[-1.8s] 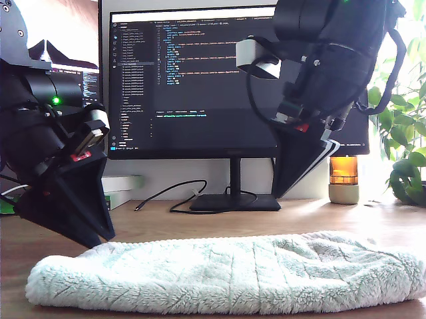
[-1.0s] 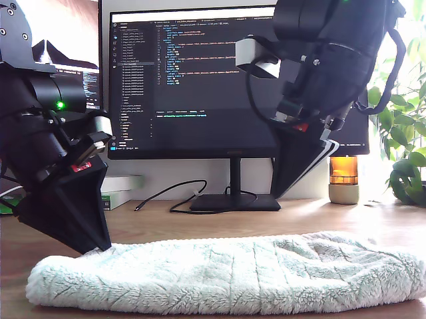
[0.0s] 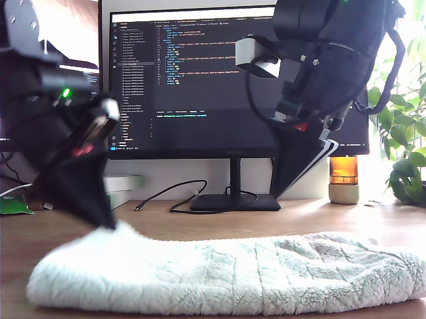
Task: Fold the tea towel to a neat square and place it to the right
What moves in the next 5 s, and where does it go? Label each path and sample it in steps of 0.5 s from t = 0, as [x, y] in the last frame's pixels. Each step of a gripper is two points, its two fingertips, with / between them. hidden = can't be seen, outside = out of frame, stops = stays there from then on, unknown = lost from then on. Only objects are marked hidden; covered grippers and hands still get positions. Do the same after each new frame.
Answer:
pale mint fluffy tea towel: [224, 271] [221, 269] [218, 267] [218, 263] [222, 266] [224, 269] [222, 269] [220, 268] [218, 268] stops
left gripper: [111, 230]/[115, 227] [117, 217]/[122, 213] [122, 206]/[127, 203] [121, 201]/[126, 197] [125, 213]/[130, 210] [122, 236]/[127, 233] [119, 240]/[125, 237] [121, 233]/[127, 229] [124, 225]/[130, 221] [118, 246]/[124, 243] [114, 258]/[121, 254]
right gripper: [276, 198]/[271, 195] [272, 194]/[267, 190] [268, 191]/[264, 187] [268, 190]/[263, 187] [266, 190]/[261, 186] [264, 190]/[259, 186] [264, 191]/[259, 188] [265, 193]/[260, 189] stops

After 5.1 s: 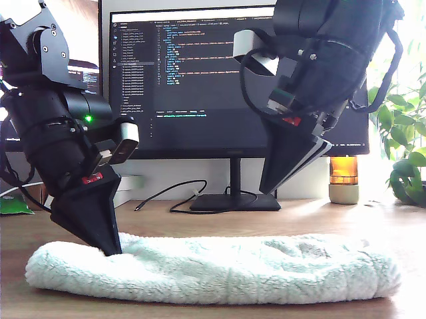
pale mint fluffy tea towel: [214, 268] [211, 267] [209, 267] [209, 267] [209, 267] [211, 264] [224, 265] [229, 270] [214, 272] [212, 272] [210, 271]
left gripper: [114, 259]/[120, 255] [116, 201]/[122, 198] [106, 173]/[111, 169] [104, 208]/[109, 204] [105, 253]/[112, 249] [108, 258]/[114, 255] [130, 247]/[136, 244] [152, 240]/[158, 236] [166, 237]/[172, 233] [188, 235]/[195, 232] [197, 233]/[204, 230]
right gripper: [266, 194]/[261, 191] [270, 192]/[264, 188] [284, 160]/[279, 156] [288, 197]/[283, 192] [290, 254]/[284, 249] [294, 267]/[287, 263] [289, 274]/[281, 270] [277, 288]/[267, 282] [257, 309]/[240, 302] [242, 311]/[226, 303] [222, 308]/[207, 300]

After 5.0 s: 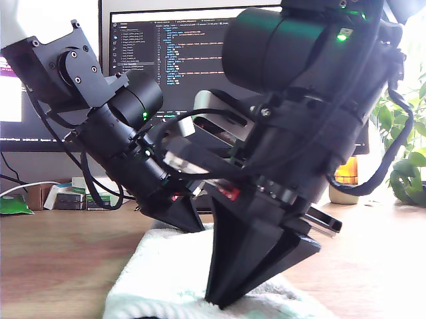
left gripper: [197, 233]/[204, 230] [202, 232]/[208, 229] [207, 230]/[213, 228] [208, 229]/[214, 227] [208, 229]/[214, 226] [204, 214]/[209, 212] [190, 162]/[194, 159] [169, 151]/[173, 148] [148, 165]/[154, 159] [127, 221]/[134, 213] [113, 289]/[121, 281]
right gripper: [222, 308]/[207, 300] [214, 297]/[203, 289] [207, 286]/[199, 279] [195, 273]/[188, 266] [182, 259]/[176, 252] [182, 261]/[176, 254] [205, 221]/[199, 216] [245, 194]/[238, 189] [284, 183]/[277, 175] [303, 181]/[294, 170] [299, 176]/[289, 165]

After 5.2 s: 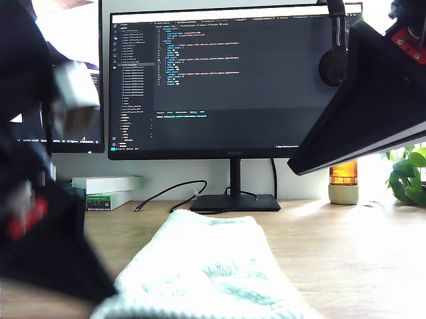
pale mint fluffy tea towel: [208, 269] [208, 269] [208, 269] [208, 269] [208, 269] [208, 269] [211, 270] [215, 270] [220, 271] [222, 271] [224, 268]
left gripper: [111, 309]/[120, 300] [117, 314]/[128, 305] [110, 303]/[119, 294] [101, 303]/[114, 289] [93, 309]/[112, 288] [85, 316]/[110, 286] [97, 318]/[121, 293] [122, 318]/[141, 304] [148, 318]/[161, 315] [148, 318]/[157, 312] [149, 306]/[156, 293]
right gripper: [298, 175]/[288, 163] [298, 175]/[288, 163] [298, 174]/[288, 163] [297, 173]/[287, 162] [295, 170]/[286, 160] [293, 168]/[285, 158] [292, 168]/[284, 158] [293, 170]/[283, 159] [293, 172]/[283, 160] [281, 170]/[271, 158] [285, 211]/[273, 197]

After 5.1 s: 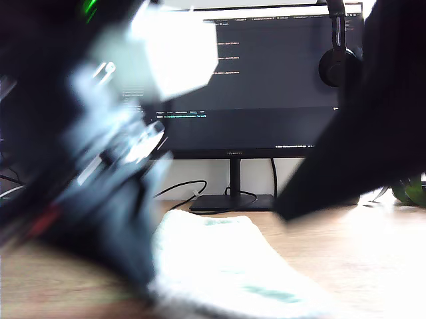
left gripper: [149, 302]/[156, 289] [197, 259]/[205, 242] [194, 256]/[202, 238] [200, 234]/[208, 218] [199, 230]/[207, 214] [185, 243]/[199, 220] [159, 265]/[185, 228] [135, 292]/[164, 245] [126, 313]/[146, 265] [118, 265]/[129, 233] [98, 203]/[105, 178]
right gripper: [286, 221]/[274, 207] [284, 295]/[275, 276] [279, 318]/[276, 285] [276, 318]/[283, 274] [275, 316]/[287, 273] [273, 314]/[286, 272] [271, 314]/[283, 271] [268, 312]/[280, 268] stops

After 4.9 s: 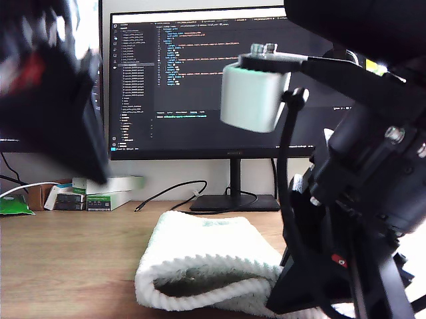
pale mint fluffy tea towel: [221, 268] [221, 268] [219, 265] [221, 266] [221, 266] [224, 266] [224, 265] [222, 264] [219, 262] [215, 255] [204, 240]
left gripper: [100, 185]/[106, 175] [93, 245]/[102, 184] [133, 311]/[130, 247] [167, 302]/[161, 246] [172, 318]/[166, 262] [182, 318]/[178, 277] [185, 309]/[180, 280] [172, 289]/[166, 267] [145, 272]/[142, 250] [126, 258]/[127, 238] [120, 225]/[123, 212]
right gripper: [269, 309]/[281, 266] [268, 308]/[280, 265] [268, 300]/[280, 259] [266, 298]/[278, 257] [267, 297]/[280, 257] [274, 295]/[286, 256] [276, 294]/[289, 256] [273, 300]/[286, 261] [268, 309]/[277, 274] [265, 280]/[264, 261] [252, 230]/[248, 217]

